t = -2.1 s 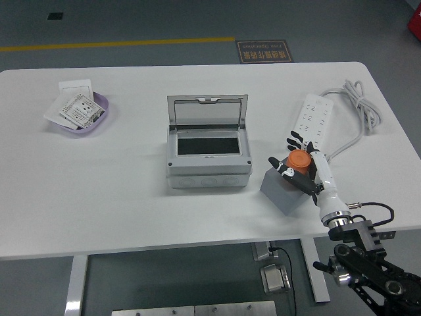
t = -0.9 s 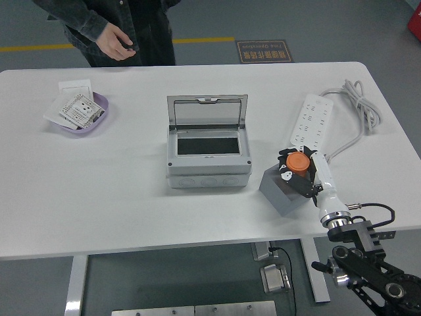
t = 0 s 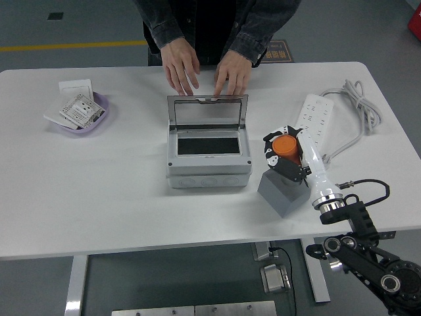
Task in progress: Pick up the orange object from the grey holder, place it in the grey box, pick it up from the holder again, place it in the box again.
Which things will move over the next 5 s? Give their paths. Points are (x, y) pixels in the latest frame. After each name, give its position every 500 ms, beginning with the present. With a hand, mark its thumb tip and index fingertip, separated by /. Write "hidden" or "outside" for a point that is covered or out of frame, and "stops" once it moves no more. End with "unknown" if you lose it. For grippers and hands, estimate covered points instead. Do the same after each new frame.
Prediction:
orange cylinder: (287, 153) (253, 128) (225, 127) (217, 135) (217, 136) (215, 144) (202, 146) (202, 145) (214, 146) (215, 152) (215, 152)
black and white robot hand: (269, 152)/(265, 138) (236, 132)/(230, 119) (210, 136)/(203, 122) (205, 145)/(197, 131) (203, 145)/(196, 133) (189, 145)/(190, 126) (182, 146)/(191, 120) (190, 135)/(202, 105) (198, 111)/(211, 80) (198, 100)/(213, 75) (189, 106)/(204, 87)
human hand on the left: (199, 72)/(197, 88) (195, 92)/(194, 111) (196, 90)/(192, 106) (196, 88)/(193, 103) (196, 87)/(193, 103) (195, 87)/(193, 103) (195, 87)/(193, 103) (149, 99)/(156, 109) (181, 114)/(187, 136) (192, 81)/(196, 98) (194, 91)/(193, 112)
human hand on the right: (215, 80)/(216, 95) (209, 93)/(214, 119) (209, 90)/(214, 111) (210, 89)/(214, 111) (210, 89)/(214, 111) (210, 89)/(214, 111) (210, 89)/(214, 111) (211, 89)/(215, 113) (210, 89)/(215, 115) (210, 89)/(214, 119) (210, 89)/(214, 119)

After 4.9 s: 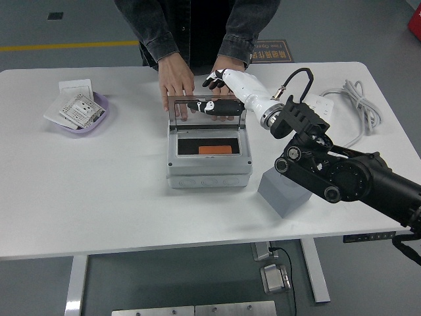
transparent hinged box lid: (208, 111) (208, 113) (208, 118) (208, 122) (208, 126) (210, 142) stops
black and white robot hand: (188, 105)/(204, 85) (191, 111)/(207, 95) (196, 123)/(209, 104) (199, 136)/(211, 114) (200, 147)/(211, 124) (202, 151)/(214, 131) (237, 134)/(247, 119) (311, 102)/(316, 96) (364, 77)/(349, 77) (391, 67)/(365, 69) (410, 66)/(378, 68)
human hand on the left: (193, 91)/(193, 112) (194, 90)/(193, 111) (194, 89)/(193, 110) (194, 89)/(192, 110) (194, 89)/(192, 110) (192, 80)/(189, 97) (190, 66)/(184, 78) outside outside outside outside

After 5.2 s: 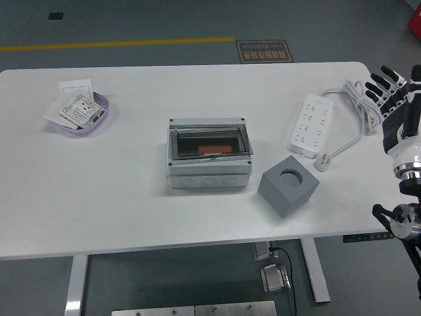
black and white robot hand: (417, 66)/(383, 68) (413, 68)/(382, 70) (405, 69)/(380, 71) (403, 68)/(379, 70) (399, 68)/(377, 72) (397, 69)/(376, 73) (398, 67)/(378, 71) (398, 68)/(379, 72) (395, 69)/(377, 72) (388, 73)/(372, 76) (393, 76)/(377, 79)
human hand on the left: outside outside outside outside outside outside outside outside outside (95, 45)/(97, 55) (160, 115)/(156, 135)

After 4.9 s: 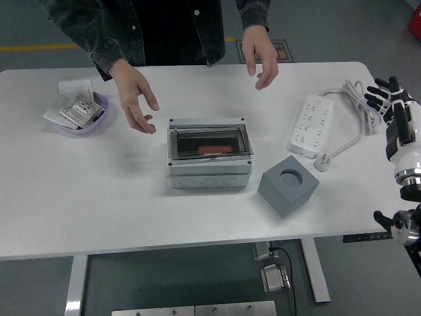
orange cylinder: (215, 152) (215, 152) (215, 152) (212, 151) (225, 151) (284, 166) (296, 170) stops
transparent hinged box lid: (210, 142) (208, 134) (208, 116) (207, 111) stops
black and white robot hand: (393, 78)/(376, 81) (395, 69)/(378, 72) (390, 68)/(374, 71) (385, 72)/(373, 74) (381, 75)/(370, 77) (377, 76)/(367, 77) (369, 82)/(364, 81) (347, 101)/(352, 92) (317, 123)/(335, 101) (295, 140)/(325, 106) (285, 151)/(311, 118)
human hand on the left: (157, 109)/(153, 132) (172, 137)/(168, 148) (171, 105)/(170, 111) (169, 97)/(156, 112) (158, 93)/(147, 99) (130, 74)/(122, 80) (105, 59)/(99, 64) outside outside outside outside
human hand on the right: (252, 74)/(258, 88) (245, 132)/(249, 138) (245, 114)/(241, 119) (221, 133)/(211, 141) (218, 140)/(214, 153) (276, 140)/(298, 142) (223, 100)/(242, 97) (121, 52)/(136, 55) outside outside outside

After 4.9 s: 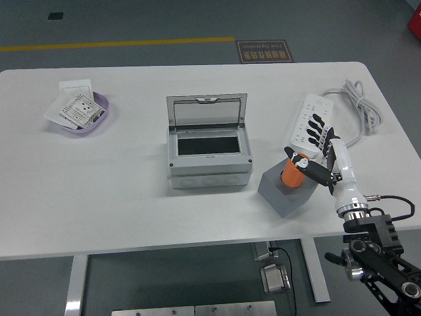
orange cylinder: (296, 170) (296, 170) (296, 170) (297, 170) (294, 169) (290, 160) (270, 134) (241, 125) (218, 133) (214, 133) (212, 132)
black and white robot hand: (286, 149)/(314, 116) (278, 158)/(302, 128) (273, 163)/(292, 136) (280, 162)/(291, 139) (283, 163)/(282, 145) (278, 154)/(273, 140) (255, 134)/(249, 121) (222, 128)/(215, 116) (200, 140)/(193, 130) (198, 141)/(190, 132) (197, 140)/(188, 131)

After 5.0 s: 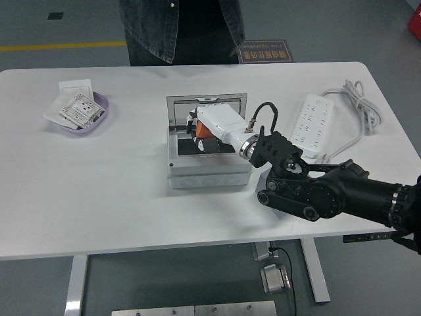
orange cylinder: (212, 132) (214, 130) (209, 142) (211, 148) stops
transparent hinged box lid: (207, 110) (207, 110) (207, 110) (207, 110) (207, 110) (207, 110) (207, 110) (207, 116) (208, 128) (208, 139) (209, 141)
black and white robot hand: (197, 140)/(188, 131) (198, 138)/(189, 130) (184, 151)/(185, 126) (178, 152)/(184, 121) (176, 127)/(184, 95) (175, 95)/(186, 67) (188, 98)/(202, 76) (190, 125)/(201, 100) (197, 140)/(206, 113) (210, 139)/(220, 111) (246, 109)/(260, 82)
human hand on the left: outside (215, 24)/(208, 41) (220, 96)/(214, 108) (219, 96)/(214, 111) (218, 98)/(214, 118) (218, 100)/(214, 118) (218, 100)/(214, 118) (218, 97)/(215, 117) (218, 97)/(215, 118) (218, 99)/(214, 118) (250, 58)/(241, 61)

